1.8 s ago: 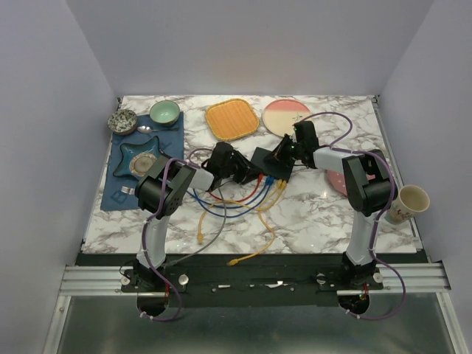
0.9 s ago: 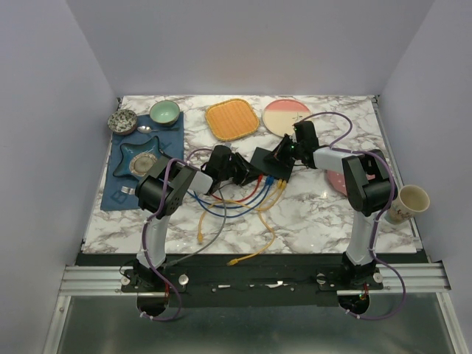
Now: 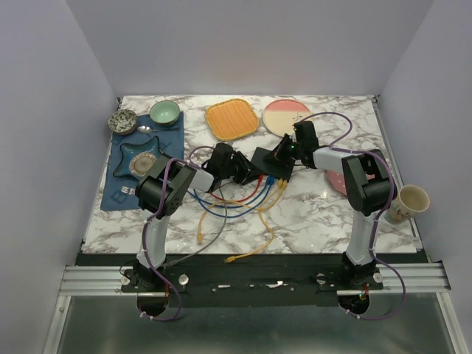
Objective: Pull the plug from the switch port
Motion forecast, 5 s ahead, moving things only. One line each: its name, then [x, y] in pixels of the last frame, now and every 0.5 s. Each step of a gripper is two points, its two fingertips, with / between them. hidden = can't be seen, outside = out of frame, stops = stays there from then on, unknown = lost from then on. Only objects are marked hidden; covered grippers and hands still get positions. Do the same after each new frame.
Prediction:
red network cable: [234, 193] [234, 193] [234, 193] [235, 193] [235, 192] [233, 195] [211, 198] [192, 204] [188, 207] stops
grey network cable: [210, 229] [210, 229] [210, 229] [211, 229] [212, 229] [212, 229] [206, 230] [200, 229] stops
robot's left gripper: [258, 178]/[262, 173] [258, 178]/[263, 173] [258, 178]/[261, 175] [261, 175]/[261, 175] [261, 175]/[261, 175] [260, 179]/[260, 179] [241, 187]/[241, 187] [206, 190]/[212, 184] [234, 181]/[248, 170] [260, 177]/[268, 171] [265, 176]/[272, 170]
robot's right gripper: [265, 159]/[265, 159] [265, 159]/[265, 159] [264, 159]/[264, 159] [264, 159]/[264, 159] [262, 171]/[262, 171] [265, 169]/[265, 169] [266, 166]/[266, 166] [271, 168]/[271, 168] [284, 149]/[289, 153] [284, 148]/[284, 148] [284, 153]/[284, 153]

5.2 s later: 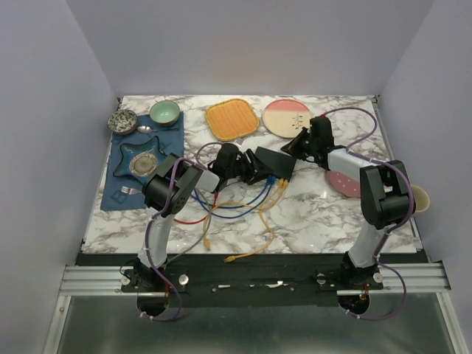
blue network cable: [230, 199] [230, 199] [230, 199] [230, 199] [230, 199] [228, 201] [228, 201] [228, 201] [228, 201] [226, 204] [215, 208]
robot's left gripper: [266, 176]/[272, 170] [269, 177]/[272, 174] [268, 177]/[270, 175] [270, 175]/[270, 175] [270, 176]/[270, 176] [267, 178]/[267, 178] [267, 179]/[267, 179] [267, 179]/[267, 179] [267, 179]/[267, 179] [265, 180]/[265, 180] [258, 189]/[258, 189]
robot's right gripper: [281, 150]/[281, 150] [273, 161]/[273, 161] [272, 161]/[272, 161] [272, 160]/[272, 160] [272, 160]/[272, 160] [271, 161]/[271, 161] [270, 173]/[271, 173] [273, 173]/[273, 173] [275, 181]/[275, 181] [273, 181]/[273, 181] [274, 173]/[274, 173]

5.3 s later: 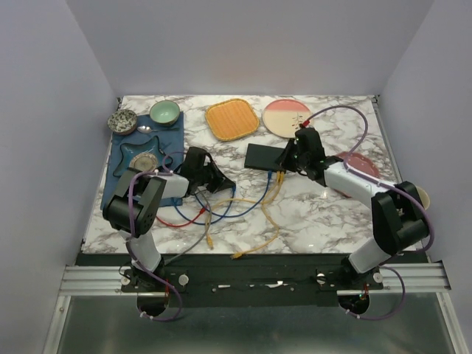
robot's left gripper: [235, 184]/[235, 184] [225, 183]/[236, 173] [254, 178]/[262, 170] [259, 175]/[266, 168] [260, 177]/[267, 170] [264, 180]/[268, 175] [264, 180]/[268, 175] [265, 178]/[267, 176] stops
robot's right gripper: [276, 162]/[277, 162] [273, 150]/[275, 150] [277, 142]/[277, 142] [278, 152]/[278, 152] [280, 148]/[280, 148] [269, 165]/[269, 165] [269, 164]/[269, 164] [268, 164]/[268, 164] [268, 164]/[268, 164] [271, 170]/[271, 170] [270, 179]/[270, 179]

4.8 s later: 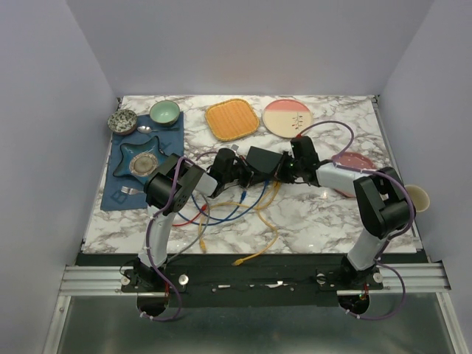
blue network cable: [227, 206] [227, 206] [224, 209] [206, 216] stops
robot's left gripper: [267, 176]/[267, 176] [266, 176]/[266, 176] [262, 182]/[262, 182] [235, 188]/[235, 188] [231, 170]/[242, 162] [219, 157]/[232, 149] [259, 149]/[267, 144] [265, 157]/[272, 152] [265, 158]/[271, 152] [265, 159]/[270, 153] [249, 160]/[253, 154]
robot's right gripper: [268, 177]/[268, 177] [270, 178]/[270, 178] [272, 175]/[272, 175] [276, 164]/[276, 164] [278, 168]/[288, 173] [290, 180]/[298, 187] [285, 175]/[290, 180] [284, 170]/[288, 175] [283, 171]/[285, 174] [282, 171]/[283, 172] [289, 168]/[294, 173]

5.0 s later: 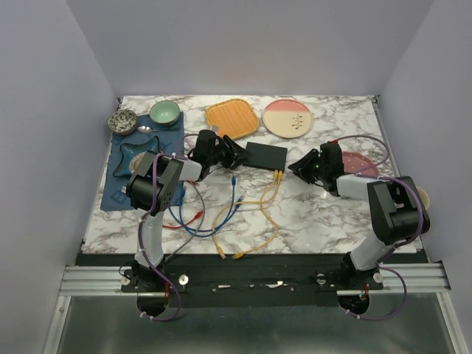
black network switch: [265, 156] [265, 157] [261, 160] [243, 167] [235, 170] stops
yellow network cable: [243, 209] [243, 209] [243, 210] [239, 218] [237, 223] stops
robot's left gripper: [246, 159]/[250, 152] [229, 155]/[235, 150] [237, 161]/[243, 156] [216, 179]/[221, 173] [211, 144]/[218, 137] [245, 169]/[250, 165] stops
robot's right gripper: [290, 167]/[294, 172] [296, 154]/[296, 154] [286, 157]/[286, 157] [257, 167]/[257, 167] [263, 159]/[270, 162] [261, 177]/[267, 181] [257, 177]/[261, 181] stops

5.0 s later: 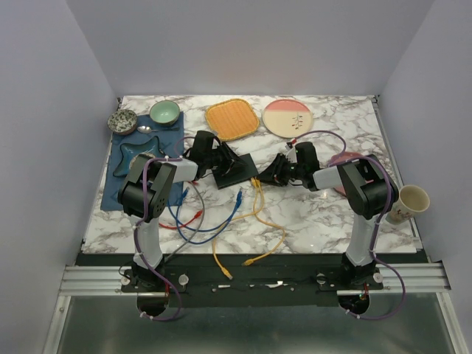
yellow network cable: [237, 223] [237, 223] [237, 223] [237, 223] [237, 223] [242, 226] [248, 228] stops
robot's left gripper: [243, 169]/[247, 164] [243, 169]/[247, 164] [243, 169]/[247, 164] [243, 175]/[247, 170] [246, 185]/[250, 180] [241, 179]/[246, 174] [232, 173]/[237, 167] [234, 153]/[239, 147] [231, 160]/[236, 155] [233, 164]/[238, 158] [214, 147]/[219, 141]
robot's right gripper: [257, 178]/[260, 181] [257, 177]/[260, 179] [257, 178]/[259, 179] [258, 178]/[259, 179] [258, 178]/[259, 179] [264, 192]/[264, 192] [277, 184]/[290, 189] [256, 174]/[261, 177] [250, 171]/[253, 173] [254, 168]/[255, 169] [264, 186]/[264, 186]

